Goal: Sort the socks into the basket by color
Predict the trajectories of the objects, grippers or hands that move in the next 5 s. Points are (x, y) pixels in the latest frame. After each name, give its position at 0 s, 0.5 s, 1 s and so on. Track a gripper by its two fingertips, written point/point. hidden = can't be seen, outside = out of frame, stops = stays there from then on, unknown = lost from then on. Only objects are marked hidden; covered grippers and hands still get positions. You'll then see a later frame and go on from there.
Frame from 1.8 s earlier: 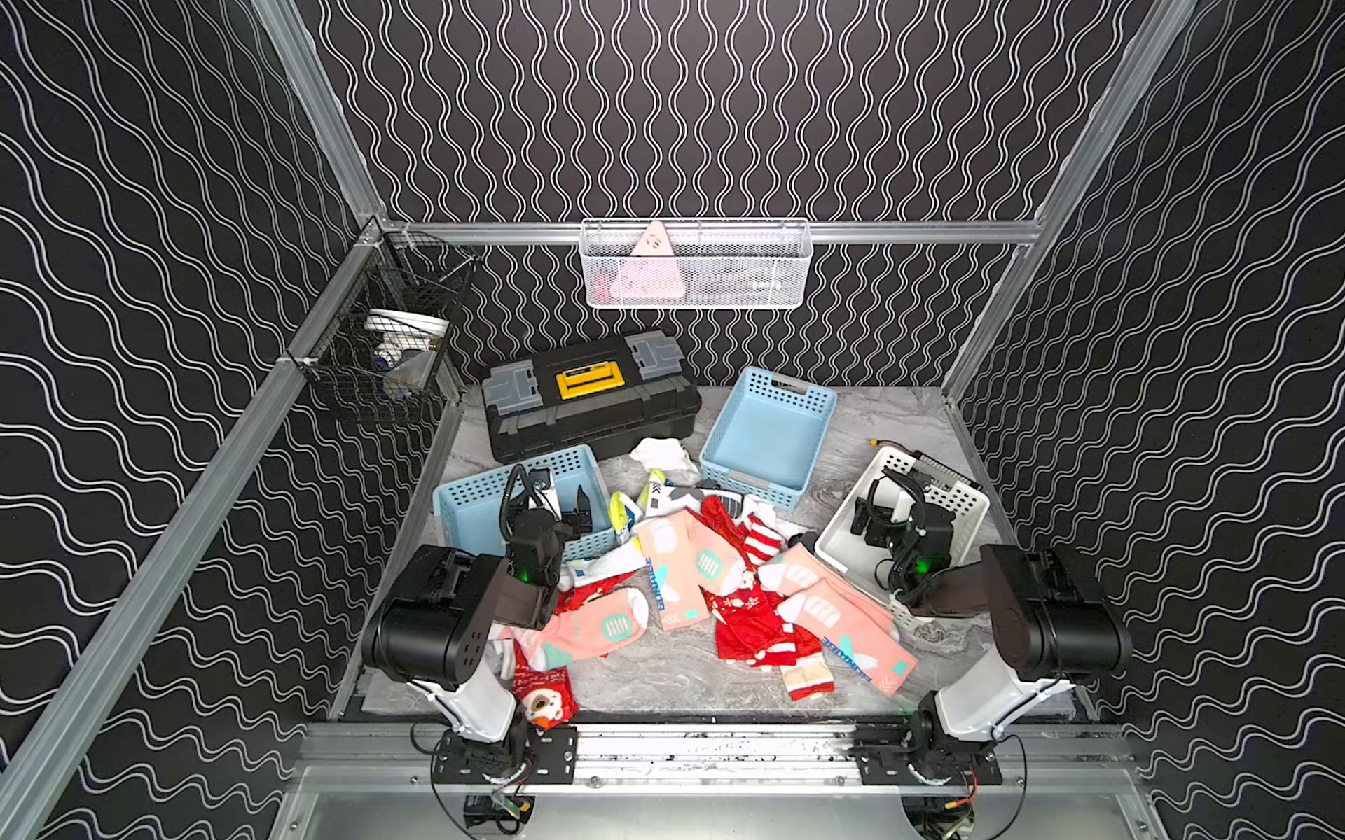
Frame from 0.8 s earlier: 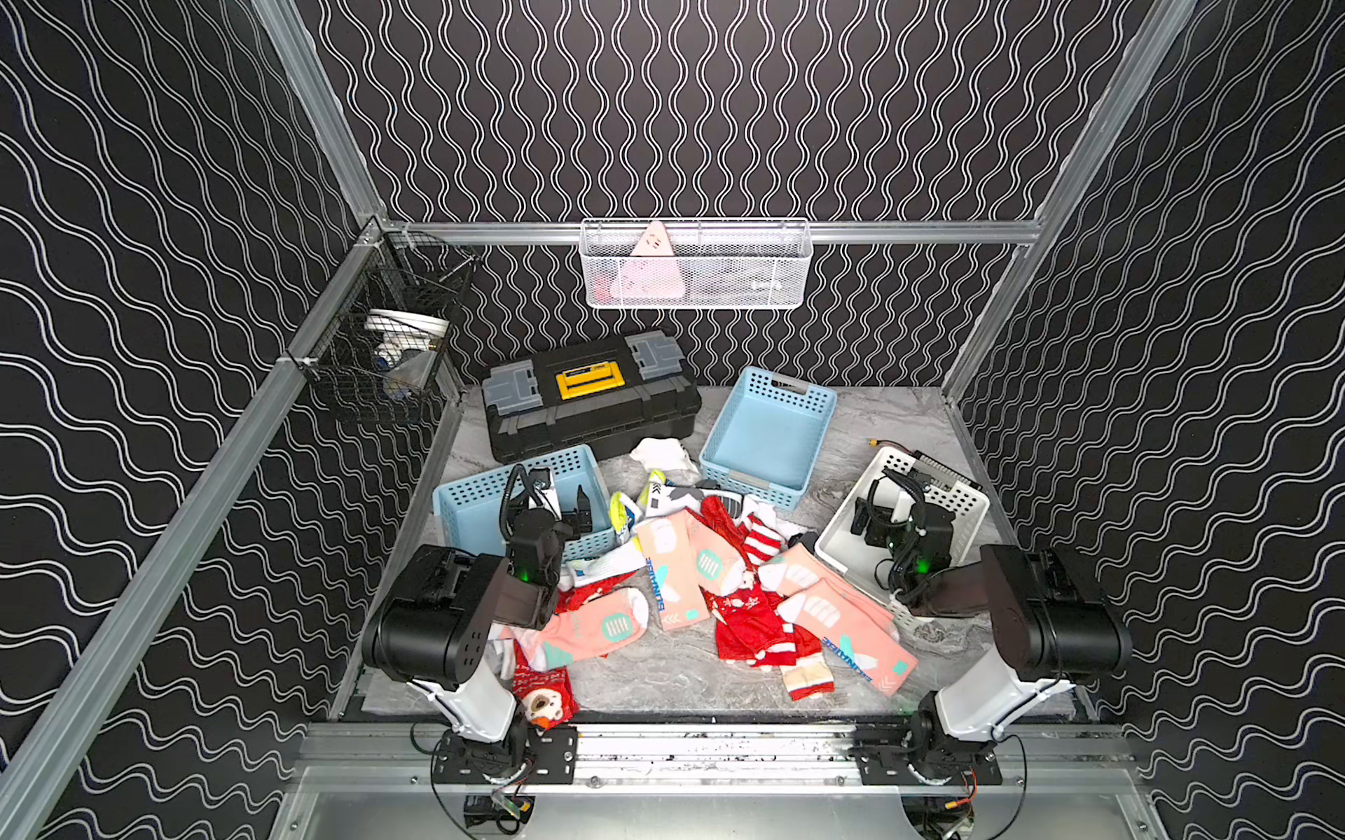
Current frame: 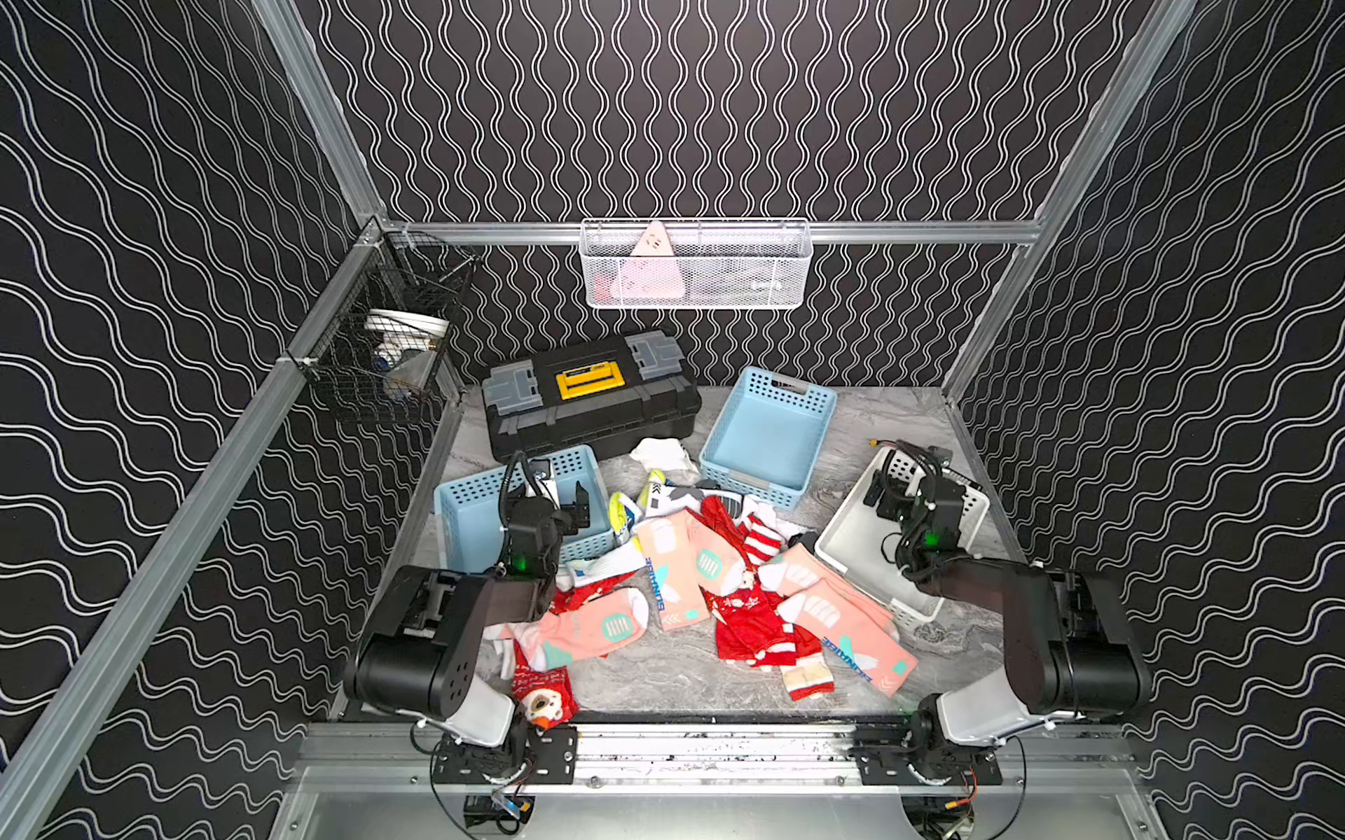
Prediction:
robot's left gripper: (525, 486)/(577, 485) (520, 449)/(575, 448) (578, 445)/(631, 454) (592, 464)/(649, 472) (601, 477)/(654, 482) (580, 501)/(636, 503) (578, 509)/(634, 511) (574, 511)/(630, 512) (571, 518)/(628, 518) stops
robot's right gripper: (878, 473)/(928, 488) (895, 442)/(937, 475) (829, 462)/(876, 486) (790, 476)/(836, 490) (759, 501)/(786, 504) (706, 532)/(740, 528) (721, 542)/(757, 535) (676, 520)/(710, 511) (666, 532)/(696, 525) (660, 533)/(683, 525) (660, 546)/(670, 542)

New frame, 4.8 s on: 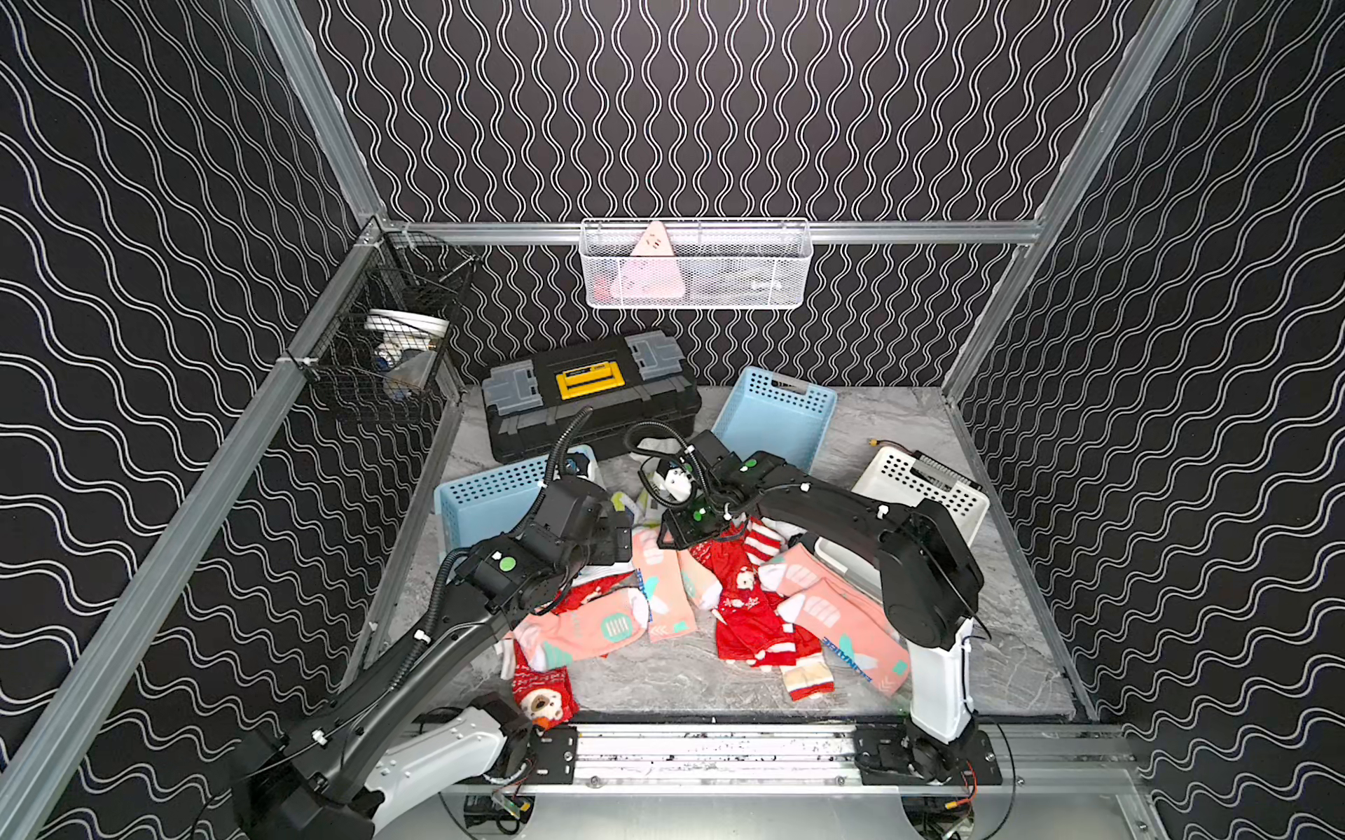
pink sock with teal dots: (672, 577) (670, 577) (670, 548) (729, 466) (767, 414) (759, 428) (764, 436) (769, 448) stops
robot's left gripper: (571, 522)/(627, 523) (570, 523)/(626, 524) (564, 520)/(621, 520) (564, 519)/(621, 519) (572, 517)/(628, 519) (575, 517)/(631, 518) (576, 518)/(633, 520) (577, 519)/(634, 520) (561, 549)/(618, 545) (522, 622)/(577, 603) (509, 647)/(550, 623)
robot's right gripper: (658, 545)/(675, 539) (664, 545)/(666, 544) (672, 518)/(674, 518) (736, 434)/(738, 434) (781, 387)/(783, 388) (773, 405)/(774, 406) (779, 408)/(789, 415) (769, 402)/(797, 415) (741, 453)/(778, 460) (744, 493)/(784, 496) (744, 503)/(783, 506)

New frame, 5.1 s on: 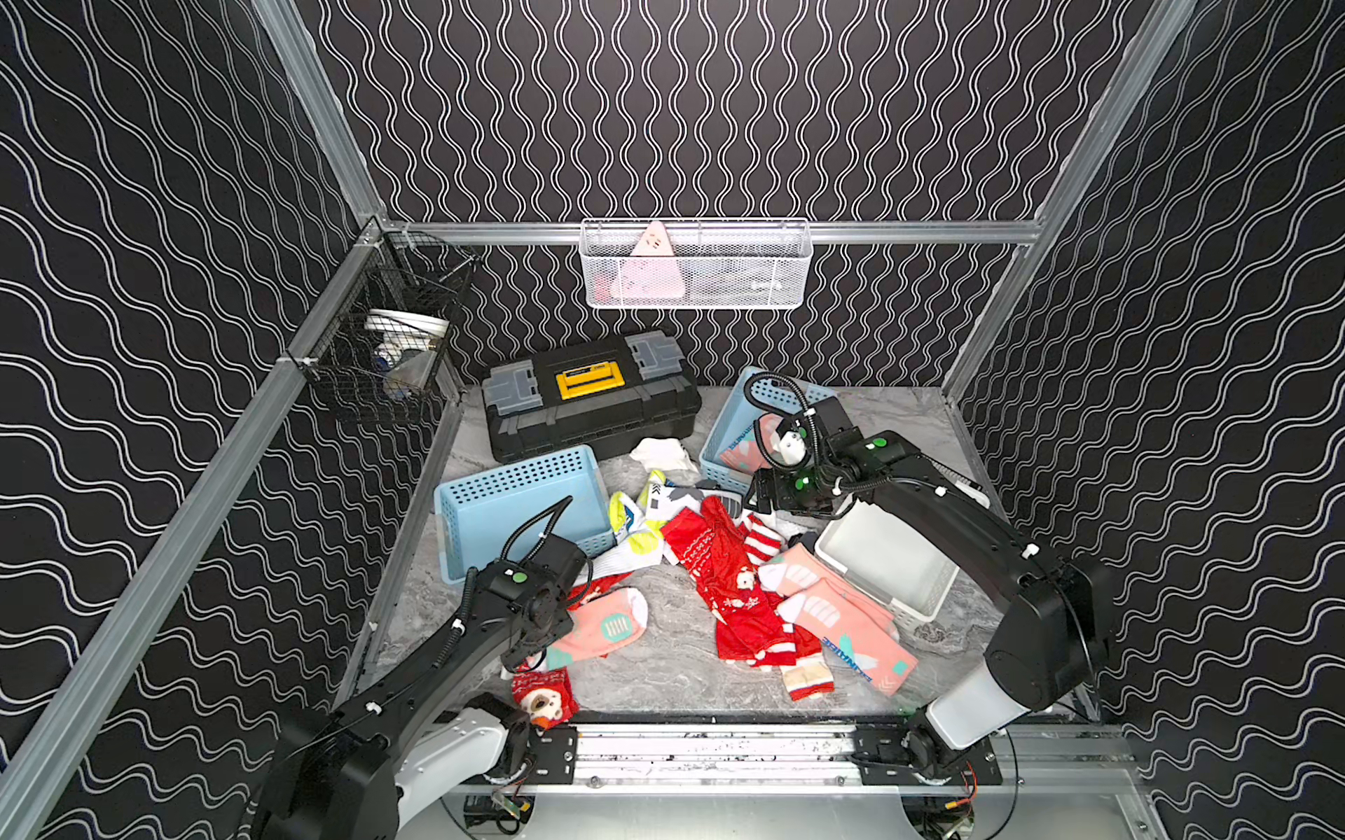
pink sock with teal dots: (576, 628) (583, 619) (595, 582) (668, 535) (689, 519) (712, 537) (729, 542) (735, 533) (731, 533) (733, 523) (737, 515)
robot's left gripper: (518, 647)/(548, 629) (544, 605)/(546, 604) (581, 564)/(583, 563) (645, 523)/(647, 522) (678, 505)/(680, 505) (689, 511)/(690, 510) (683, 512)/(695, 504) (681, 521)/(706, 523) (679, 512)/(699, 516) (700, 497)/(702, 498) (714, 493)/(715, 494)
robot's right gripper: (744, 504)/(783, 507) (741, 501)/(779, 504) (721, 500)/(754, 501) (703, 507)/(723, 498) (687, 538)/(700, 500) (690, 517)/(694, 506) (711, 508)/(712, 505) (711, 491)/(712, 490) (708, 495)/(709, 494) (707, 493)/(708, 492) (727, 492)/(739, 471)

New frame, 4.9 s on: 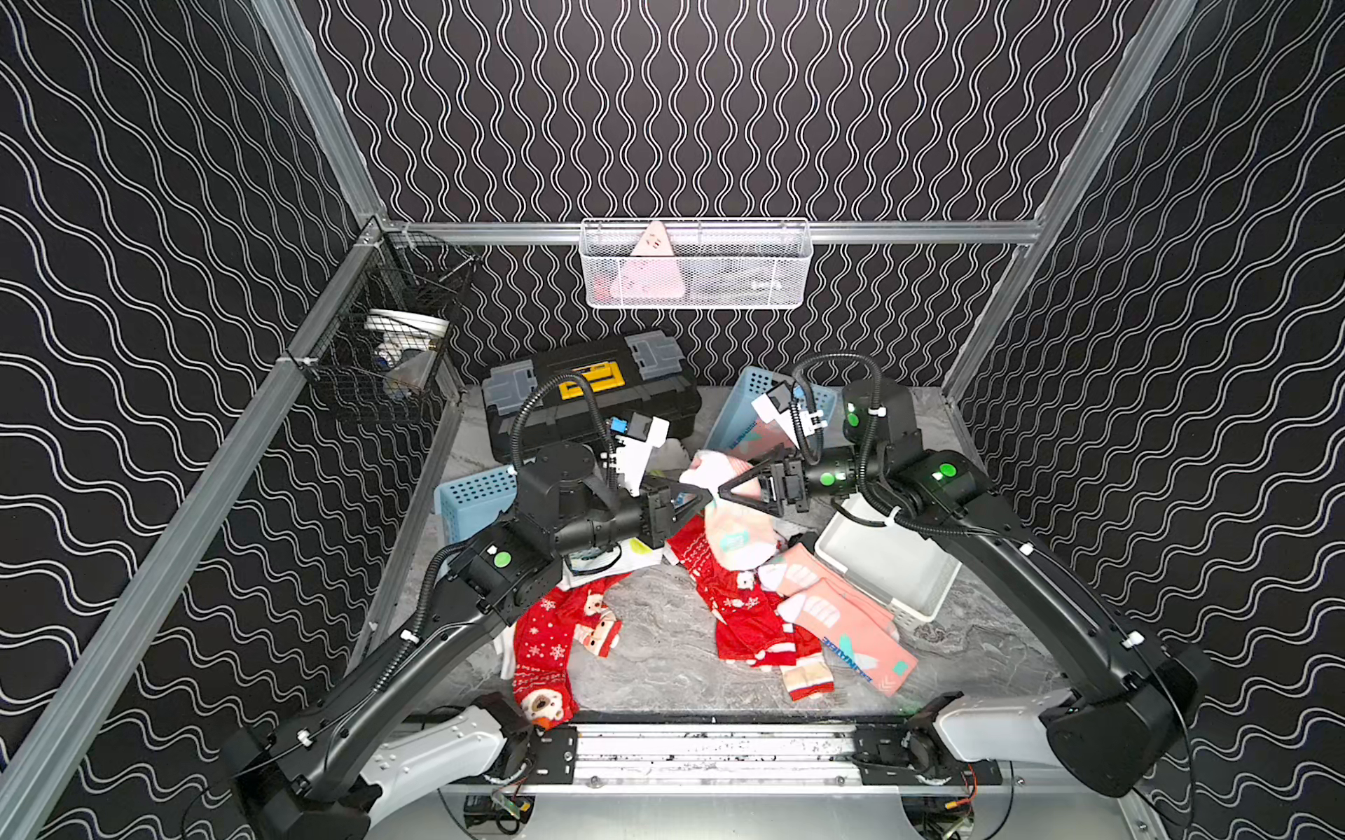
pink sock with teal dots: (733, 510) (748, 529) (746, 526) (759, 491) (767, 451) (765, 430) (759, 432) (763, 438) stops
robot's left gripper: (710, 494)/(711, 495) (723, 506)/(724, 507) (727, 507)/(728, 508) (715, 496)/(733, 506) (666, 484)/(695, 487) (654, 487)/(686, 489) (654, 487)/(686, 489) (655, 482)/(687, 484) (652, 486)/(684, 487) (648, 491)/(682, 492) (640, 501)/(677, 501)
robot's right gripper: (720, 492)/(731, 477) (738, 487)/(748, 454) (738, 492)/(734, 480) (747, 457)/(747, 456) (759, 398)/(761, 399) (758, 385)/(760, 386) (758, 396)/(759, 398) (763, 401)/(765, 403) (757, 399)/(790, 418) (772, 402)/(811, 419) (790, 428)/(835, 445)

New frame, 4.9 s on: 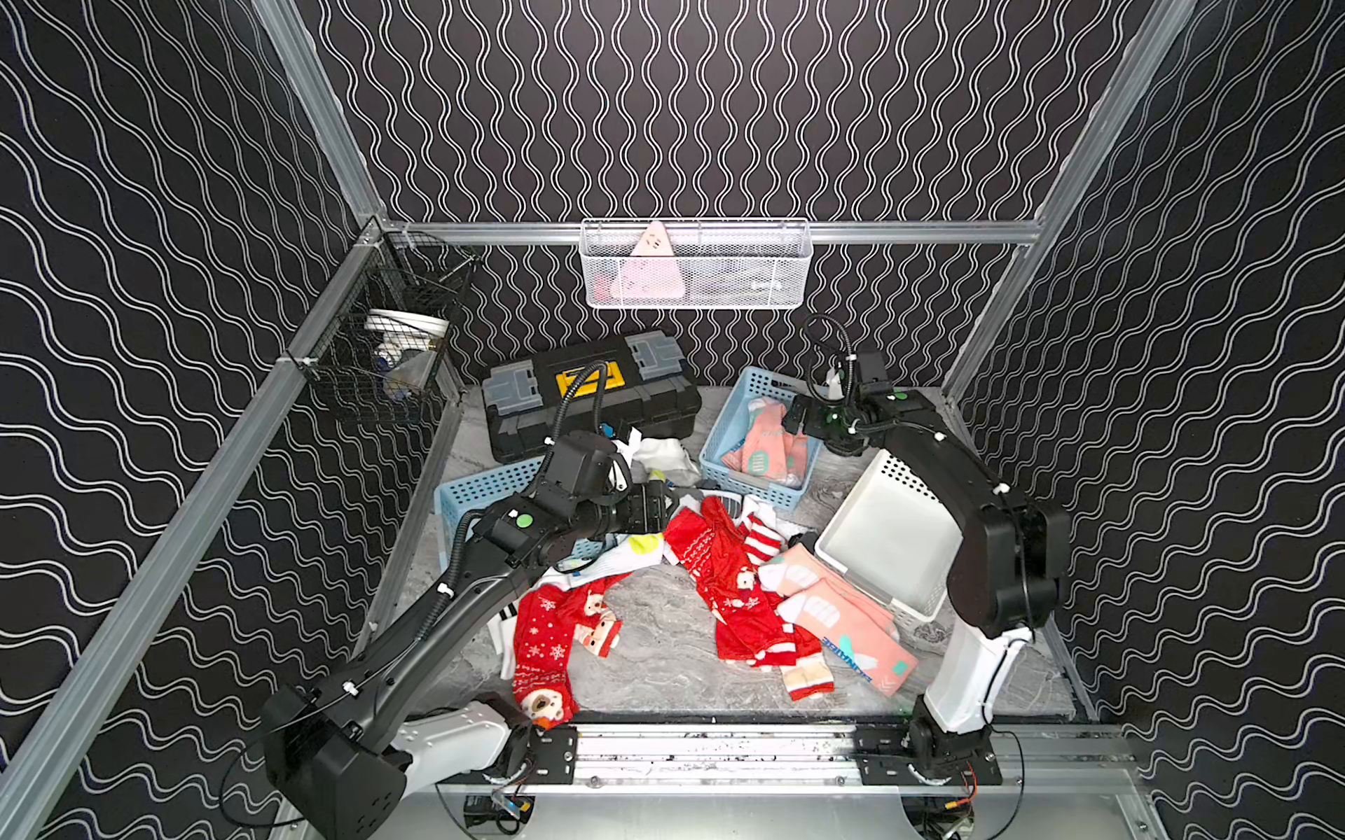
pink sock with teal dots: (849, 632) (849, 632) (849, 632) (849, 632) (849, 632) (845, 634) (830, 622) (809, 602) (792, 586) (778, 571) (765, 558)
robot's left gripper: (641, 500)/(678, 500) (627, 506)/(665, 506) (623, 534)/(660, 535) (632, 549)/(668, 549) (636, 550)/(671, 549) (636, 550)/(671, 549) (638, 546)/(673, 547) (690, 546)/(722, 558) (737, 552)/(763, 574) (754, 552)/(756, 555) (744, 545)/(746, 548)
robot's right gripper: (785, 421)/(829, 437) (806, 469)/(855, 486) (800, 513)/(852, 526) (788, 566)/(814, 568) (803, 588)/(836, 589) (808, 601)/(833, 602) (814, 589)/(816, 590) (791, 570)/(792, 570) (774, 568)/(775, 568) (759, 560)/(775, 558) (748, 546)/(781, 528)

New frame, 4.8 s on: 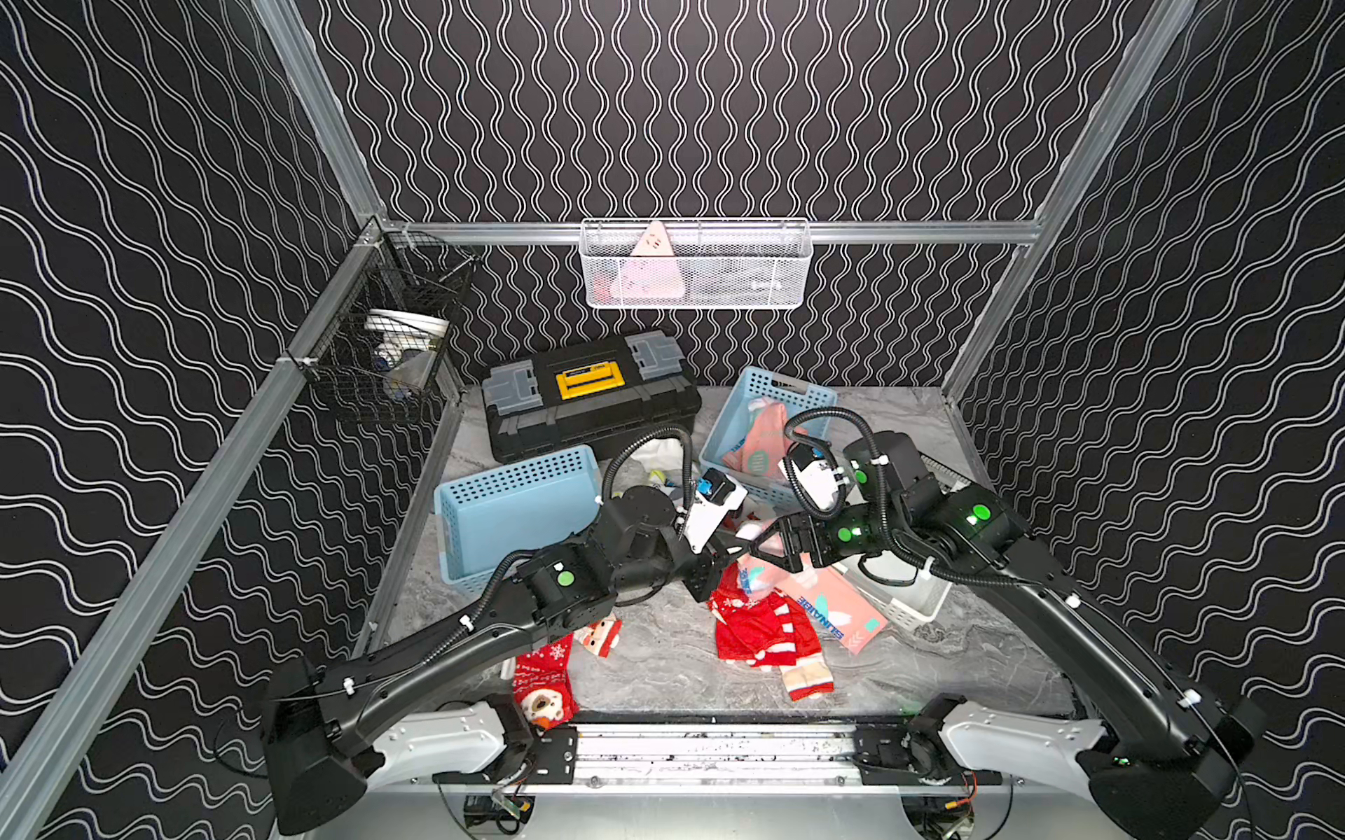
pink sock with teal dots: (769, 563) (759, 550) (748, 537) (748, 501) (761, 437) stops
robot's left gripper: (749, 544)/(751, 546) (733, 545)/(735, 548) (725, 534)/(727, 537) (687, 486)/(713, 507) (658, 485)/(690, 499) (656, 492)/(688, 505) (658, 515)/(690, 525) (660, 528)/(692, 535) (649, 526)/(682, 531) (639, 535)/(672, 538) (636, 538)/(670, 541)
robot's right gripper: (751, 548)/(787, 537) (737, 539)/(761, 516) (731, 526)/(732, 523) (738, 457)/(740, 457) (761, 395)/(764, 397) (770, 405)/(772, 407) (768, 405)/(787, 417) (758, 405)/(793, 420) (737, 505)/(761, 506) (710, 544)/(735, 541) (721, 544)/(723, 544)

